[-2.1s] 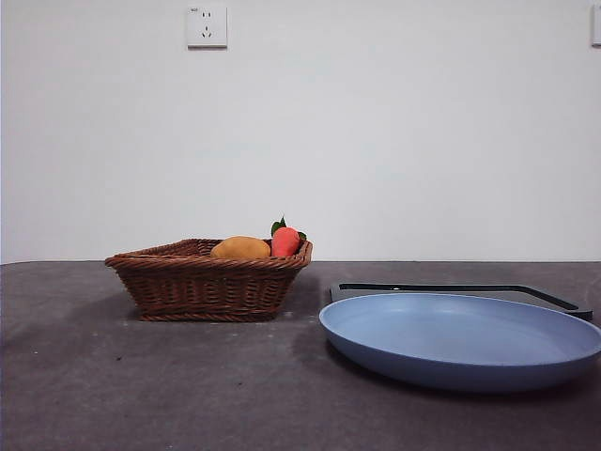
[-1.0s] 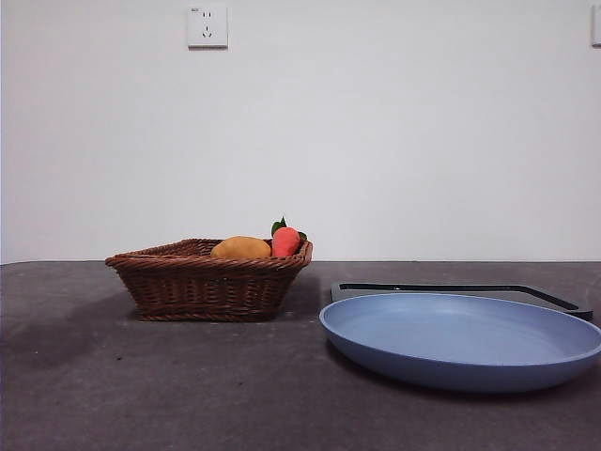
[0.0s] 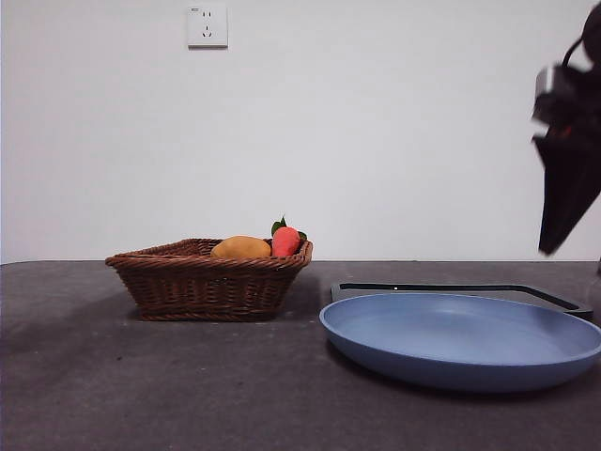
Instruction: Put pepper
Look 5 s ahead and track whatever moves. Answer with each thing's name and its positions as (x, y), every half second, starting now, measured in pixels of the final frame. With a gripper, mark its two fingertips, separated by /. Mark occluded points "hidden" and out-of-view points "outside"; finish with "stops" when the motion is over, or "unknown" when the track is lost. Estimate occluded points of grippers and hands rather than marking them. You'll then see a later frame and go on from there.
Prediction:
blue plate: (461, 342) (461, 342) (461, 343) (465, 307) (486, 167) (533, 94) (533, 95) (533, 98) (525, 145) (468, 220) (462, 230)
green pepper: hidden hidden hidden hidden hidden hidden hidden hidden (230, 165) (353, 94) (420, 210)
left gripper: outside outside outside outside (131, 111)/(184, 86) (203, 240)/(253, 239) (205, 279)/(245, 277) (207, 281)/(231, 279) (218, 171)/(247, 171) (339, 109)/(375, 101) (394, 211)/(440, 212)
right gripper: (545, 254)/(599, 274) (549, 319)/(587, 325) (557, 338)/(572, 342) (559, 289)/(572, 294) (593, 159)/(599, 166) outside outside outside outside (564, 222)/(575, 227) (560, 226)/(571, 232)

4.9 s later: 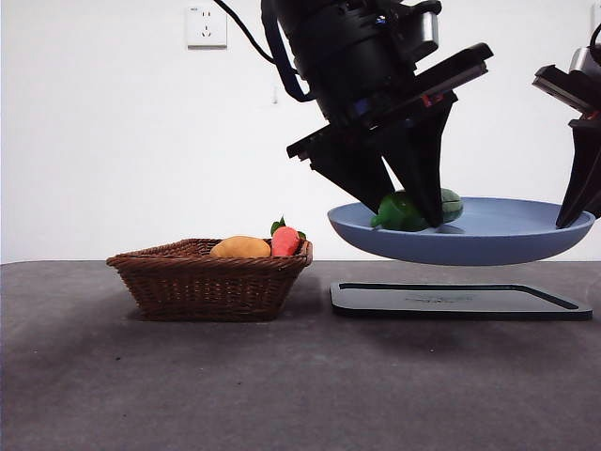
blue plate: (461, 231) (463, 229) (466, 230) (443, 264) (434, 285) stops
green pepper: (418, 210) (426, 210) (444, 220) (437, 261) (429, 280) stops
left gripper: (393, 220)/(437, 225) (399, 189)/(449, 179) outside outside outside outside outside outside outside outside outside
right gripper: (559, 226)/(570, 232) (563, 226)/(574, 232) (560, 226)/(570, 231) (522, 261)/(531, 264) (509, 286)/(518, 289) (525, 203)/(550, 210) outside outside outside outside outside

